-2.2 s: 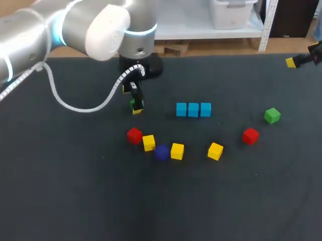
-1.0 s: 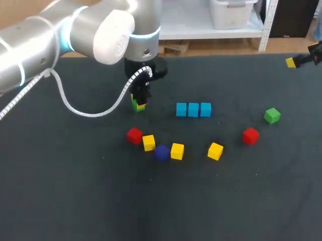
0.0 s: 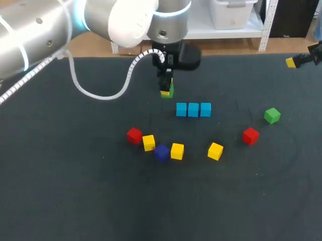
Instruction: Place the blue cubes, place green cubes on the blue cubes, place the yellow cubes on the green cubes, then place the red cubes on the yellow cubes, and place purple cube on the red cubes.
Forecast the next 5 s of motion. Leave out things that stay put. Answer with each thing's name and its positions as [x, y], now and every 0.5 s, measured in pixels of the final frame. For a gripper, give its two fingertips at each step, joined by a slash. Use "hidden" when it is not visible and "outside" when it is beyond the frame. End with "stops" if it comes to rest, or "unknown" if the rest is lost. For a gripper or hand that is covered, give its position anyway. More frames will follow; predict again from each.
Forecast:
green cube: [168, 91] [178, 94] [183, 97] [185, 100] stops
robot's left gripper: [168, 85]/[166, 92] [181, 90]/[179, 97] [183, 90]/[182, 97] [186, 95]/[185, 102] [185, 97]/[185, 103] [185, 97]/[185, 104] [187, 88]/[186, 104] [166, 67]/[165, 87] [132, 62]/[134, 84] [97, 52]/[108, 75] [82, 50]/[93, 76]

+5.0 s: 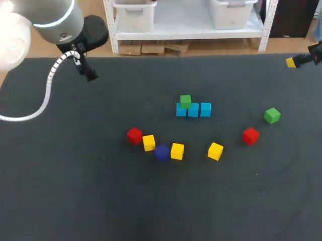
robot's left gripper: [82, 50]/[93, 76] [82, 49]/[95, 74] [71, 41]/[91, 62] [72, 36]/[91, 58] stops
robot's right gripper: [290, 63]/[309, 51] [290, 63]/[309, 51] [290, 63]/[309, 51] [290, 63]/[309, 51] [289, 63]/[309, 51] [279, 90]/[295, 76] [269, 114]/[289, 100] [264, 121]/[284, 108] [267, 117]/[276, 111] [267, 110]/[272, 105] [258, 119]/[261, 111]

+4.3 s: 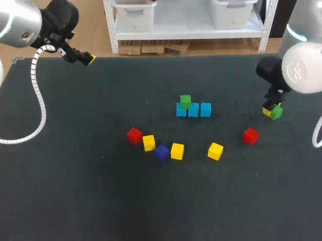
green cube: [275, 112] [271, 112] [266, 113] [262, 113] [262, 106] [253, 98] [235, 99] [217, 99] [207, 101] [204, 102] [202, 103]
robot's right gripper: [268, 114]/[274, 109] [263, 115]/[265, 109] [260, 121]/[267, 105] [264, 121]/[270, 111] [264, 113]/[266, 106] [257, 103]/[255, 96] [240, 104]/[236, 97] [221, 104]/[219, 97] [210, 106]/[210, 99] [208, 108]/[207, 101] [206, 108]/[204, 101]

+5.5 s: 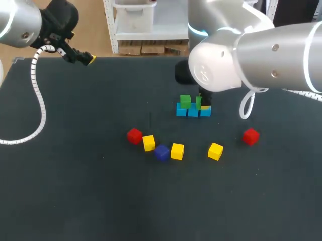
robot's right gripper: [205, 108]/[204, 101] [205, 107]/[204, 100] [206, 109]/[204, 99] [207, 108]/[205, 87] [222, 101]/[221, 80] [210, 106]/[205, 83] [204, 106]/[199, 85] [204, 109]/[199, 89] [202, 103]/[200, 95] [203, 104]/[201, 95] [204, 107]/[200, 91]

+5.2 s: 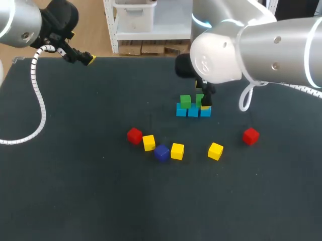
robot's right gripper: [204, 108]/[199, 89] [211, 96]/[210, 76] [226, 95]/[230, 75] [225, 123]/[229, 101] [223, 145]/[228, 120] [218, 154]/[223, 129] [209, 160]/[208, 133] [191, 160]/[189, 133] [182, 157]/[184, 132] [179, 159]/[181, 135] [178, 155]/[179, 142]

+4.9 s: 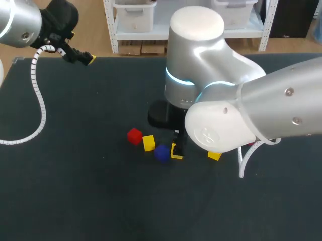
yellow cube: [177, 151] [185, 138] [194, 119] [196, 104] [195, 97] [193, 94] stops
robot's right gripper: [178, 157]/[179, 140] [185, 147]/[185, 138] [200, 117]/[199, 109] [199, 108]/[198, 99] [195, 99]/[194, 91] [194, 98]/[193, 91] [195, 98]/[195, 91] [195, 98]/[194, 91] [195, 101]/[194, 90] [199, 98]/[200, 78] [217, 94]/[221, 75]

